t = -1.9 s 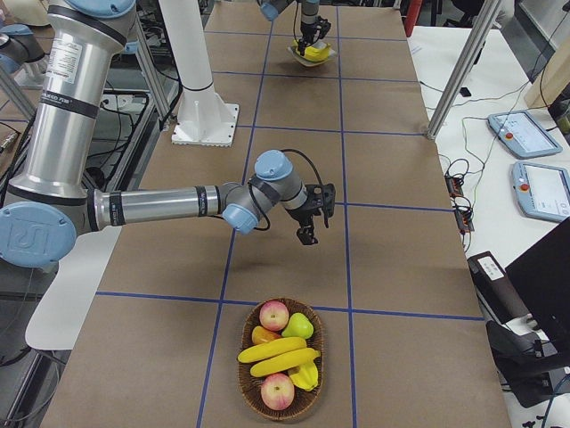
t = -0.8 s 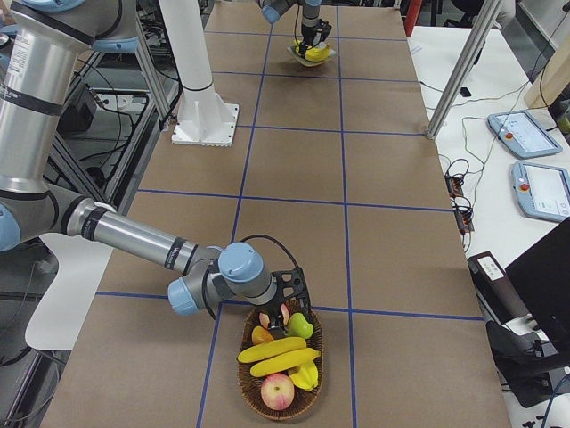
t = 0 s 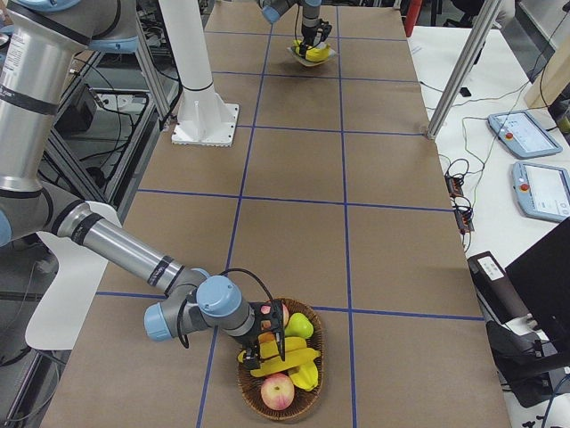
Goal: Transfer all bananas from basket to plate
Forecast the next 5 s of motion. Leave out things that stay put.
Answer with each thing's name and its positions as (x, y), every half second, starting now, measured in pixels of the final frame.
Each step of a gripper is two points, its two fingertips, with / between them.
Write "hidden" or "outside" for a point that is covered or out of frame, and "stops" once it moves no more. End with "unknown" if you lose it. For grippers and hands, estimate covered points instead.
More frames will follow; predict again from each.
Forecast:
yellow banana: (272, 349) (272, 349) (286, 336) (308, 316) (331, 296) (337, 242) (341, 183) (342, 128) (326, 112) (312, 98) (306, 93)
robot's left gripper: (309, 50)/(301, 61) (309, 50)/(301, 61) (309, 49)/(301, 61) (309, 50)/(301, 61) (310, 51)/(302, 62) (313, 57)/(306, 67) (315, 62)/(311, 71) (313, 74)/(314, 78) (310, 79)/(312, 80) (313, 81)/(315, 81) (311, 88)/(314, 88)
robot's right gripper: (260, 328)/(261, 360) (257, 336)/(257, 363) (263, 336)/(263, 351) (278, 323)/(278, 338) (310, 298)/(311, 312) (336, 227)/(336, 239) (343, 161)/(342, 171) (326, 123)/(325, 133) (309, 104)/(309, 113) (296, 96)/(296, 105) (292, 90)/(291, 100)

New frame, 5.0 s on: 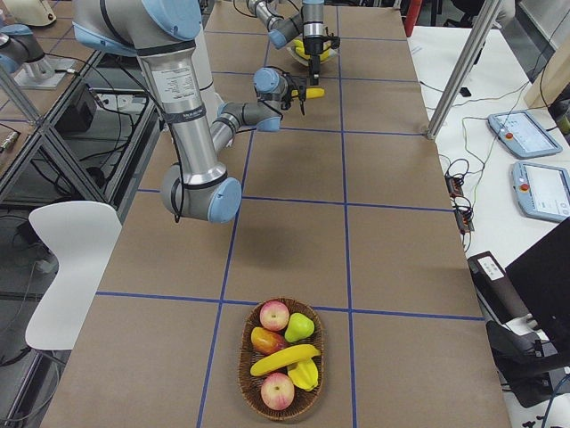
yellow banana: (306, 93) (307, 91) (308, 89) (308, 86) (305, 75) (303, 65) (301, 56) (301, 52) (302, 51) (304, 53) (306, 54)
robot's left gripper: (311, 88)/(314, 87) (311, 93)/(314, 93) (309, 97)/(311, 97) (309, 97)/(310, 98) (311, 87)/(312, 89) (305, 67)/(304, 73) (301, 60)/(299, 67) (302, 54)/(300, 61) (305, 52)/(303, 60) stops
robot's right gripper: (292, 91)/(291, 100) (292, 87)/(291, 96) (293, 85)/(293, 95) (293, 77)/(292, 100) (293, 92)/(292, 115) (296, 104)/(294, 127) (297, 110)/(295, 132) stops

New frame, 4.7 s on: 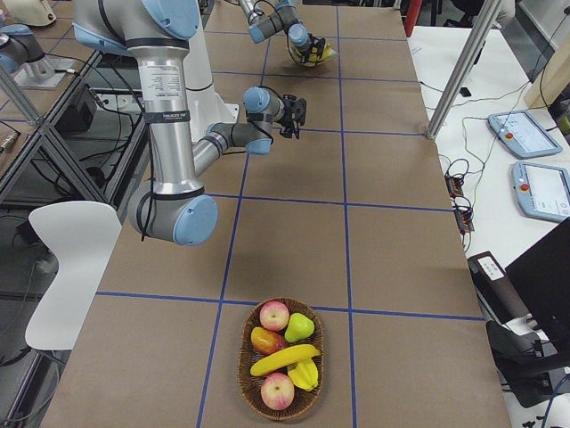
robot's left gripper: (308, 52)/(306, 60) (309, 53)/(307, 60) (312, 55)/(310, 62) (313, 51)/(309, 66) (317, 50)/(312, 67) (318, 50)/(313, 66) (311, 55)/(307, 70) (309, 58)/(306, 72) stops
robot's right gripper: (297, 109)/(295, 132) (298, 109)/(296, 132) (299, 108)/(297, 131) (299, 108)/(297, 131) (299, 108)/(297, 131) (299, 108)/(297, 130) (305, 125)/(302, 147) (312, 177)/(310, 201) (305, 258)/(306, 286) (291, 311)/(294, 343) (284, 328)/(287, 361)

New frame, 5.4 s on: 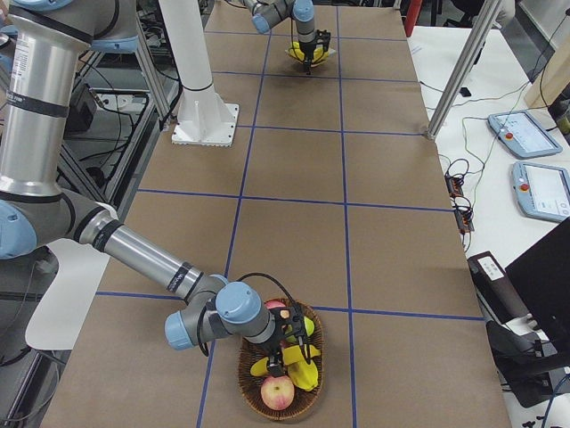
yellow banana: (285, 358) (284, 358) (289, 353) (302, 341) (320, 296) (339, 236) (338, 197) (336, 158) (332, 134) (324, 122) (316, 110)
robot's left gripper: (310, 63)/(307, 77) (310, 63)/(307, 77) (310, 63)/(307, 77) (310, 63)/(307, 77) (311, 69)/(309, 82) (314, 83)/(313, 93) (319, 96)/(320, 103) (319, 106)/(323, 108) (319, 108)/(326, 105) stops
robot's right gripper: (281, 335)/(284, 367) (278, 341)/(281, 372) (279, 352)/(281, 367) (292, 342)/(293, 358) (319, 289)/(321, 304) (336, 230)/(336, 244) (339, 184)/(338, 197) (333, 151)/(331, 162) (320, 122)/(319, 132) (309, 111)/(308, 120) (306, 106)/(306, 116)

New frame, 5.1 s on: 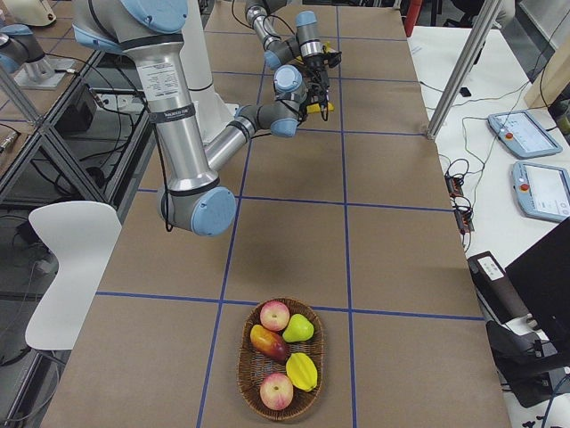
yellow banana: (314, 108) (314, 106) (313, 105) (312, 103) (319, 75) (327, 47) (322, 32) (317, 19) (315, 26) (313, 32) (312, 34)
robot's left gripper: (317, 108)/(325, 103) (316, 110)/(323, 106) (317, 112)/(321, 110) (319, 111)/(322, 110) (333, 89)/(335, 91) (333, 54)/(333, 60) (327, 30)/(326, 37) (322, 30)/(321, 37) (322, 33)/(323, 41) (320, 36)/(322, 43) (319, 38)/(322, 45)
robot's right gripper: (306, 105)/(305, 115) (302, 101)/(302, 111) (302, 97)/(302, 110) (299, 95)/(299, 118) (300, 106)/(299, 129) (301, 115)/(300, 137) stops

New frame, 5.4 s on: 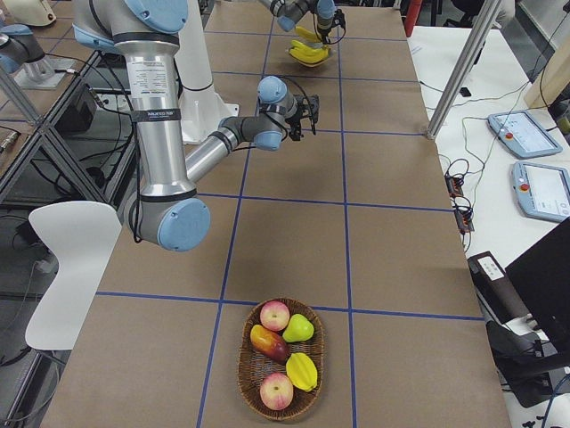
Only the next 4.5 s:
robot's left gripper: (319, 39)/(321, 46) (320, 31)/(324, 46) (323, 24)/(328, 38) (320, 20)/(323, 32) (326, 9)/(324, 19) (332, 3)/(329, 12) stops
robot's right gripper: (303, 113)/(301, 136) (303, 113)/(301, 136) (302, 112)/(301, 135) (307, 124)/(305, 148) (318, 170)/(316, 195) (323, 208)/(324, 235) (332, 213)/(337, 241) (333, 212)/(339, 240) (324, 218)/(329, 246) (319, 218)/(324, 247)

